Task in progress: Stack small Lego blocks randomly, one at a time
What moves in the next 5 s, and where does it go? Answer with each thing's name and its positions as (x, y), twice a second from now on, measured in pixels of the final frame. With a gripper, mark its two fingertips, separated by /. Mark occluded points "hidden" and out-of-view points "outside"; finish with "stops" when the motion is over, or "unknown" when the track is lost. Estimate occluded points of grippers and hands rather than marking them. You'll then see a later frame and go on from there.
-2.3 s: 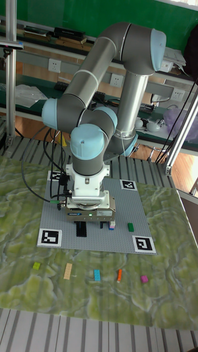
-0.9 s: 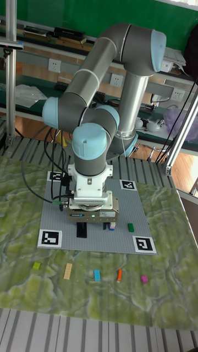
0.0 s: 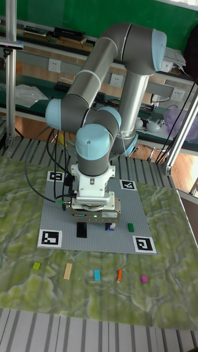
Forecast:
robot gripper: (85, 229)/(106, 230) (86, 226)/(107, 227) (87, 224)/(107, 226) (88, 224)/(108, 226) (88, 224)/(109, 226) (88, 225)/(108, 226) (88, 225)/(108, 226) (87, 225)/(107, 226) (86, 225)/(107, 226) (85, 228)/(106, 229) (84, 231)/(105, 232)

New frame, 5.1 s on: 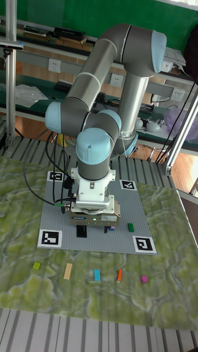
robot gripper: (84, 232)/(105, 233) (83, 232)/(103, 233) (82, 232)/(102, 233) (81, 232)/(102, 234) (82, 233)/(103, 234) (83, 233)/(104, 234) (83, 234)/(104, 235) (83, 235)/(104, 236) (86, 230)/(103, 231) (85, 226)/(97, 226) (81, 224)/(87, 224)

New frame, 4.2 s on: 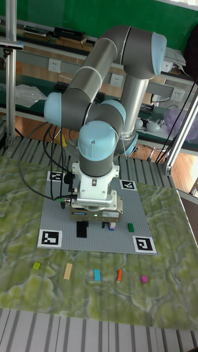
robot gripper: (88, 227)/(103, 228) (84, 225)/(93, 226) (80, 224)/(85, 224) (81, 223)/(85, 223) (81, 222)/(84, 223) (80, 223)/(84, 223) (80, 224)/(83, 224) (80, 225)/(83, 225) (80, 226)/(83, 226) stops

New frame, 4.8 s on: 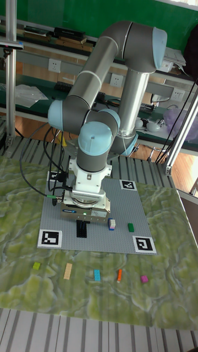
robot gripper: (80, 228)/(84, 229) (81, 225)/(84, 226) (81, 222)/(84, 223) (81, 221)/(85, 221) (80, 223)/(83, 224) (79, 225)/(82, 225) (79, 225)/(82, 225) (79, 226)/(82, 226) (80, 228)/(83, 228) (80, 230)/(83, 230) (79, 230)/(83, 230)

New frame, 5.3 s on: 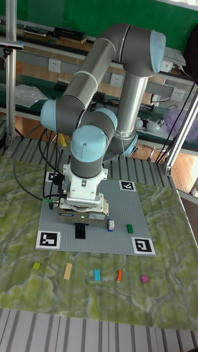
robot gripper: (79, 230)/(82, 230) (79, 232)/(82, 233) (79, 232)/(82, 232) (79, 229)/(82, 230) (79, 227)/(82, 227) (79, 226)/(82, 226) (80, 226)/(83, 227) (80, 225)/(83, 225) (83, 225)/(86, 226) (89, 227)/(93, 228) (87, 230)/(91, 231)

